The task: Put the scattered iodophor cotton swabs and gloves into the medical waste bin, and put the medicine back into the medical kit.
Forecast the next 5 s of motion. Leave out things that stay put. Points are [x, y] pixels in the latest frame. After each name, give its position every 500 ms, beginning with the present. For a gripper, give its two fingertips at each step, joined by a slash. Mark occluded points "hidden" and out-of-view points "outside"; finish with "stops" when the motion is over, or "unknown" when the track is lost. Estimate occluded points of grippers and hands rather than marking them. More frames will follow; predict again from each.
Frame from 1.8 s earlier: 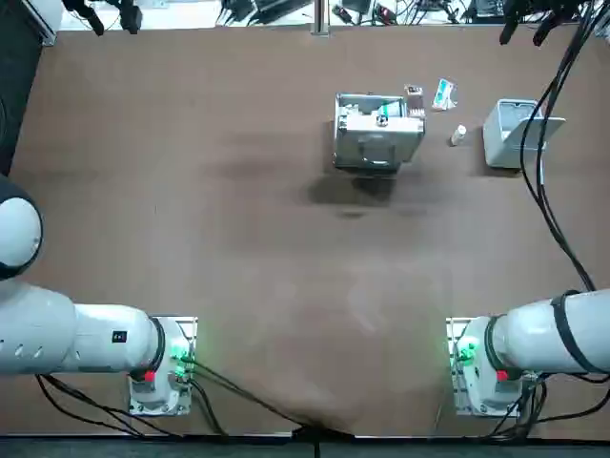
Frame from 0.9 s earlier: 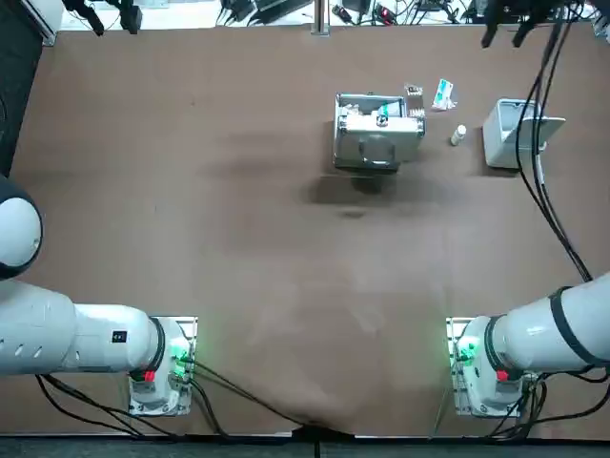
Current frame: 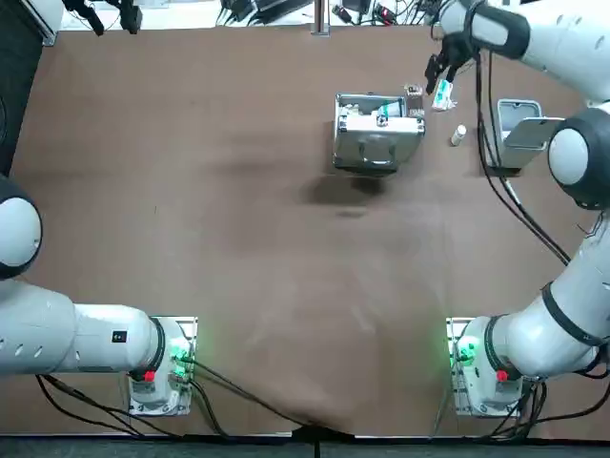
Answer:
blue and white glove packet: [444, 95] [444, 95] [444, 95] [444, 95] [444, 95] hidden hidden hidden hidden [457, 90] [465, 80]
right gripper: [428, 93]/[448, 85] [429, 101]/[447, 93] [431, 109]/[447, 100] [432, 116]/[446, 107] [433, 117]/[445, 109] [434, 117]/[444, 110] [436, 116]/[443, 112] [438, 114]/[442, 112] [441, 109]/[444, 107] [447, 94]/[450, 92] [459, 73]/[462, 72]

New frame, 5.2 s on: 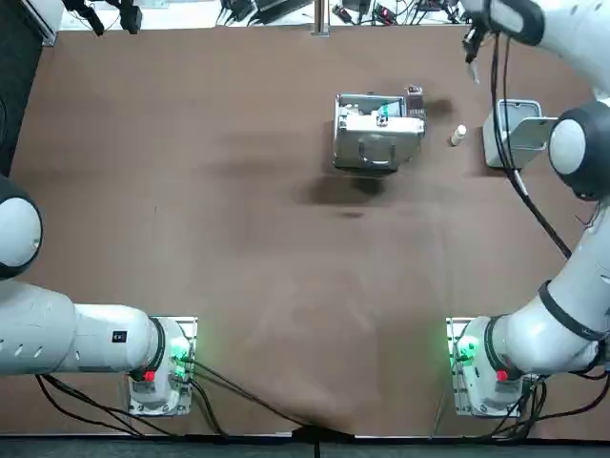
blue and white glove packet: [474, 70] [515, 77] [518, 93] [522, 108] hidden hidden hidden hidden hidden hidden hidden
right gripper: [468, 62]/[471, 61] [509, 61]/[512, 60] [515, 79]/[519, 78] [521, 97]/[527, 95] [508, 97]/[521, 94] [477, 89]/[497, 83] [439, 81]/[459, 72] [414, 81]/[432, 71] [409, 81]/[421, 73] [410, 82]/[417, 76] [408, 83]/[414, 78]

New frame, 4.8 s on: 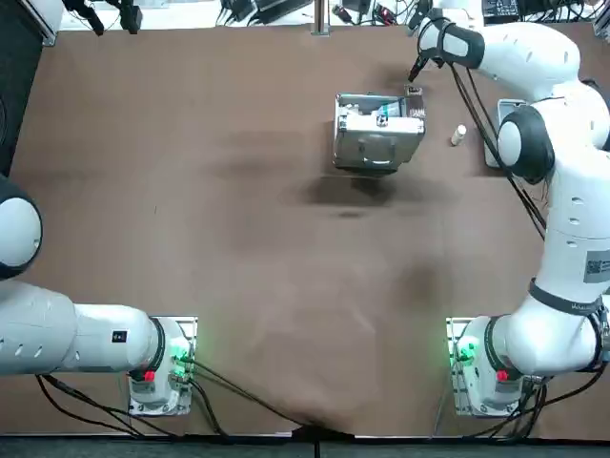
clear iodophor cotton swab packet: [415, 103] [415, 103] [415, 103] [415, 103] [416, 103] [417, 104] [419, 106] [420, 102] [420, 98] [436, 73] [478, 59]
right gripper: [410, 81]/[416, 76] [407, 85]/[412, 80] [405, 88]/[410, 84] [404, 90]/[408, 87] [404, 91]/[408, 89] [406, 92]/[410, 90] [411, 90]/[414, 89] [413, 84]/[416, 83] [416, 78]/[418, 77] [437, 49]/[440, 48] [482, 33]/[485, 32]

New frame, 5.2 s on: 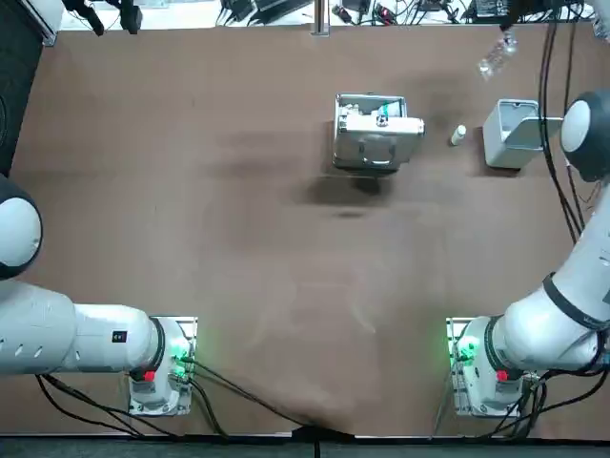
clear iodophor cotton swab packet: [497, 56] [530, 82] [526, 110] [518, 121] hidden hidden hidden hidden hidden hidden hidden
right gripper: [501, 30]/[504, 29] [535, 56]/[539, 56] [535, 88]/[540, 87] [527, 95]/[538, 91] [508, 78]/[527, 72] [458, 88]/[477, 83] [449, 117]/[469, 112] [451, 133]/[470, 128] stops

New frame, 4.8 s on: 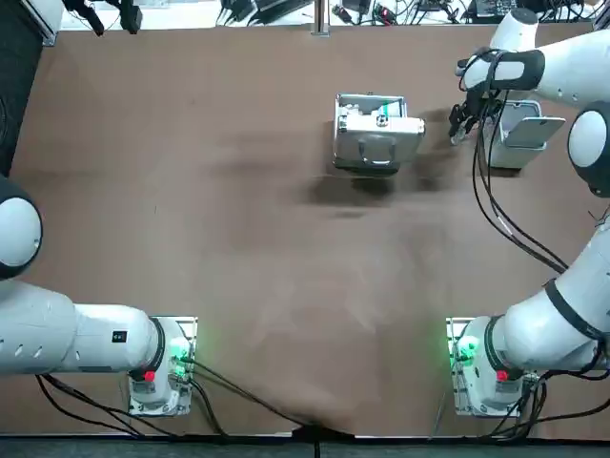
small white medicine bottle: [458, 135] [458, 126] [442, 87] [397, 74] [377, 83] [374, 93] [370, 103] [368, 108] stops
right gripper: [451, 135]/[467, 132] [452, 126]/[466, 122] [435, 87]/[449, 86] [392, 74]/[405, 74] [372, 83]/[385, 83] [368, 93]/[381, 93] [364, 103]/[378, 103] [362, 107]/[376, 108] [360, 103]/[379, 106] [360, 90]/[384, 94] [382, 64]/[408, 68]

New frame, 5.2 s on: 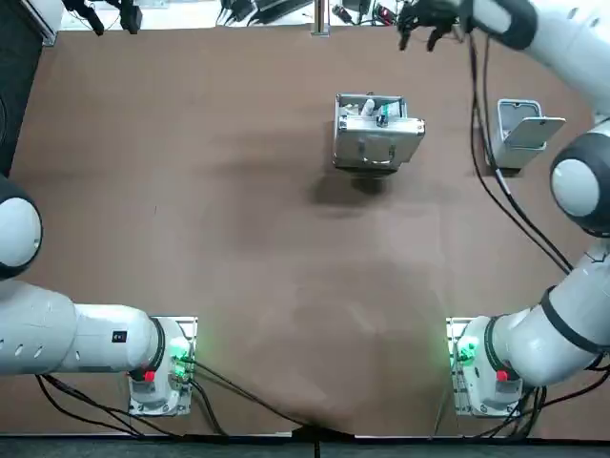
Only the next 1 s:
right gripper: [401, 49]/[430, 51] [458, 33]/[490, 32] [496, 23]/[529, 23]

